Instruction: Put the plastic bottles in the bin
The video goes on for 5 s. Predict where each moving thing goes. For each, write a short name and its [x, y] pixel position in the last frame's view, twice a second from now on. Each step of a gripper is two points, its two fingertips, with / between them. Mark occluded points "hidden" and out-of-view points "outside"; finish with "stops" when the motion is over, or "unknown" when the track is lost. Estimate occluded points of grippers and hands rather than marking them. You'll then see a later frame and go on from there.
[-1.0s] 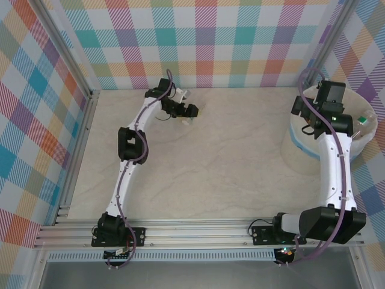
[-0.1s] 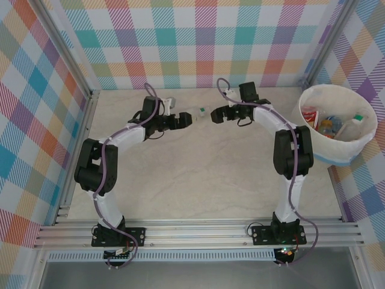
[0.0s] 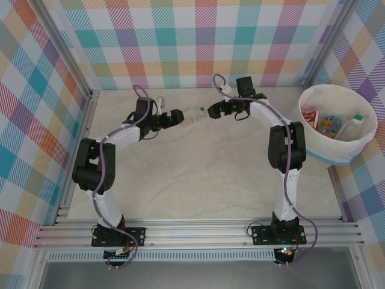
clear bottle with green cap and white label: [192, 116] [193, 117] [194, 117] [194, 117] hidden [327, 101] [329, 121] [302, 119] [235, 120] [203, 122] [200, 122]
white lined bin: [328, 128] [328, 128] [328, 128] [328, 128] [328, 128] [328, 128] [326, 128] [301, 128] [242, 129] [213, 129] [211, 129]
robot's left gripper: [169, 122]/[183, 117] [177, 110]/[189, 105] [174, 122]/[184, 115] [153, 121]/[165, 113] [154, 121]/[166, 113] [159, 126]/[171, 119] [158, 128]/[171, 120] [158, 129]/[170, 121] [158, 130]/[171, 122] [157, 131]/[170, 122] [148, 137]/[162, 127]
robot's right gripper: [209, 112]/[222, 106] [196, 106]/[212, 110] [188, 111]/[203, 119] [187, 121]/[198, 122] [249, 83]/[264, 85] [316, 107]/[340, 120] [345, 128]/[365, 148] [320, 127]/[326, 132] [256, 110]/[262, 113] [228, 96]/[239, 101] [290, 92]/[311, 100]

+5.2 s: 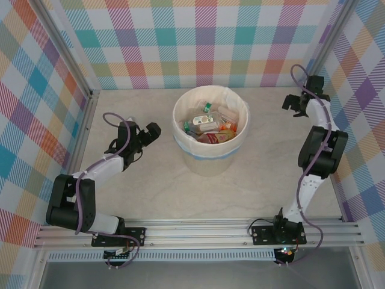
clear bottle with blue label: hidden hidden hidden hidden [299, 104] hidden hidden hidden hidden [226, 112] [226, 112]
robot's left gripper: [142, 139]/[157, 128] [132, 138]/[147, 126] [132, 141]/[148, 130] [134, 140]/[150, 129] [133, 142]/[150, 131] [132, 144]/[149, 133] [131, 147]/[148, 136] [128, 137]/[146, 126] [116, 138]/[134, 126] [103, 144]/[121, 131] [97, 160]/[116, 149]
robot's right gripper: [289, 105]/[309, 111] [294, 101]/[313, 107] [300, 102]/[319, 107] [277, 102]/[293, 104] [283, 85]/[301, 89] [287, 100]/[299, 103] [287, 101]/[294, 103] [263, 80]/[272, 79] [238, 113]/[245, 107] [242, 118]/[264, 104] [267, 150]/[288, 153]

